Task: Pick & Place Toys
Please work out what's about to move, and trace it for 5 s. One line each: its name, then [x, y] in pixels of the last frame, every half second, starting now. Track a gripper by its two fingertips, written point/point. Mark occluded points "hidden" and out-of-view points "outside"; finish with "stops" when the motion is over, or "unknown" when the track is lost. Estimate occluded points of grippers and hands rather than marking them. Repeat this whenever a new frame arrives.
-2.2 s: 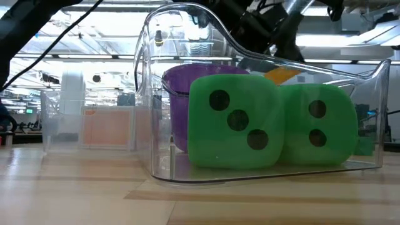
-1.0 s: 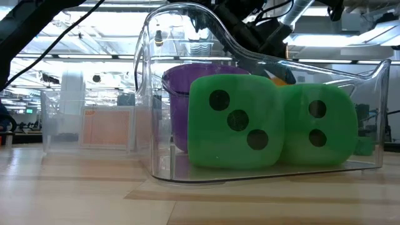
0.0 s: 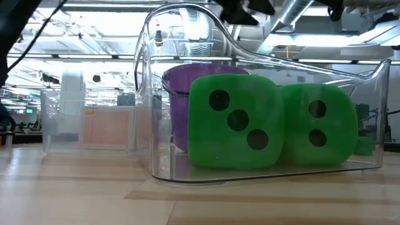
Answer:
robot's left gripper: [259, 27]/[275, 16] [222, 19]/[237, 10] [203, 57]/[217, 53] [184, 118]/[192, 120] [186, 125]/[195, 127] [186, 135]/[192, 137] [185, 139]/[194, 140] [185, 139]/[192, 140] [185, 118]/[193, 118] [188, 79]/[194, 77] [190, 68]/[195, 65]
robot's right gripper: outside outside/[301, 1] outside/[301, 5] outside/[302, 12] [301, 5]/[303, 20] [301, 8]/[304, 23] [301, 8]/[304, 23] [301, 7]/[304, 22] [301, 6]/[303, 21] stops

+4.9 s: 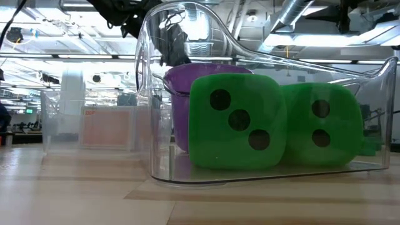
robot's left gripper: [188, 69]/[193, 66] [199, 72]/[208, 70] [210, 116]/[210, 116] [205, 127]/[205, 127] [203, 127]/[203, 127] [195, 81]/[195, 81] [163, 53]/[163, 53] [147, 50]/[147, 50] [148, 50]/[148, 50] [149, 48]/[149, 48] [150, 47]/[150, 47]
robot's right gripper: [302, 4]/[303, 19] [302, 3]/[303, 19] [301, 4]/[303, 20] [302, 4]/[303, 20] [302, 6]/[304, 21] [285, 25]/[290, 38] [229, 46]/[232, 53] [209, 90]/[221, 100] [206, 110]/[220, 117] [214, 129]/[227, 129] [216, 130]/[229, 131]

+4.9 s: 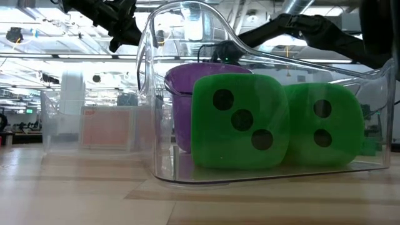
robot's left gripper: [150, 47]/[150, 47] [152, 44]/[152, 44] [152, 44]/[152, 44] [153, 42]/[153, 42] stops
robot's right gripper: [217, 130]/[230, 131] [214, 130]/[227, 137] [221, 130]/[235, 137] [212, 128]/[228, 136] [206, 129]/[223, 138] [225, 132]/[242, 138] [243, 133]/[259, 137] [246, 134]/[262, 137] [247, 134]/[262, 134] [246, 134]/[263, 134] [248, 128]/[263, 129]

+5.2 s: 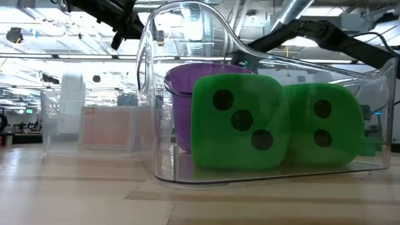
robot's left gripper: [154, 39]/[154, 39] [155, 38]/[155, 38] [157, 33]/[157, 33] [158, 30]/[158, 30] [158, 30]/[158, 30] [158, 30]/[158, 30] [158, 30]/[158, 30] [158, 30]/[158, 30] [158, 30]/[158, 30] [159, 28]/[159, 28] [161, 25]/[161, 25]
robot's right gripper: [248, 122]/[262, 125] [251, 56]/[265, 65] [248, 76]/[263, 89] [244, 121]/[261, 131] [251, 135]/[269, 143] [275, 136]/[295, 140] [274, 131]/[290, 134] [277, 140]/[292, 141] [276, 120]/[291, 123] [277, 119]/[296, 123] [273, 121]/[290, 123]

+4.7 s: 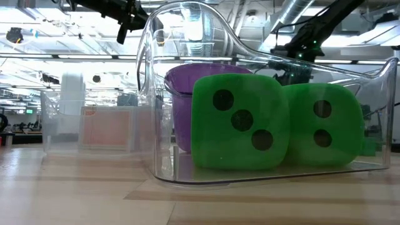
red and white playing card box: hidden hidden hidden hidden hidden hidden hidden [259, 54] [241, 45] [226, 42] [219, 41]
robot's left gripper: [159, 27]/[159, 27] [161, 24]/[161, 24] [161, 23]/[161, 23] [162, 21]/[162, 21] [163, 20]/[163, 20] [163, 20]/[163, 20] [166, 5]/[166, 4] [200, 27]/[205, 13] [216, 34]/[222, 21] [217, 35]/[223, 21] [218, 36]/[222, 27]
robot's right gripper: [276, 119]/[297, 122] [277, 133]/[294, 134] [279, 143]/[295, 142] [278, 142]/[293, 143] [280, 144]/[292, 144] [287, 141]/[299, 141] [272, 92]/[282, 99] [252, 47]/[262, 57] [236, 40]/[246, 46] [224, 37]/[233, 43] [223, 37]/[231, 43]

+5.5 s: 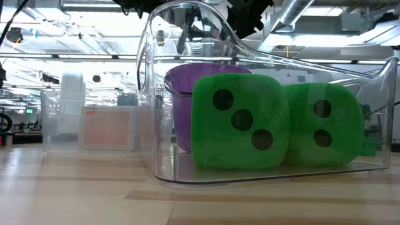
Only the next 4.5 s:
red and white playing card box: [216, 40] [213, 41] [199, 44] [170, 36] [138, 23] [104, 18] [102, 47] [90, 70] [92, 88] [91, 100]
robot's left gripper: [218, 34]/[220, 30] [211, 36]/[213, 32] [197, 42]/[199, 39] [164, 35]/[166, 32] [141, 12]/[142, 7] [116, 6]/outside [119, 33]/[116, 27] [102, 61]/[98, 57] [109, 70]/[104, 66] [106, 86]/[100, 83]
robot's right gripper: [222, 37]/[230, 42] [224, 35]/[232, 41] [236, 41]/[244, 46] [252, 23]/[261, 31] [260, 15]/[269, 24] [260, 13]/[268, 24] [262, 11]/[268, 23] stops

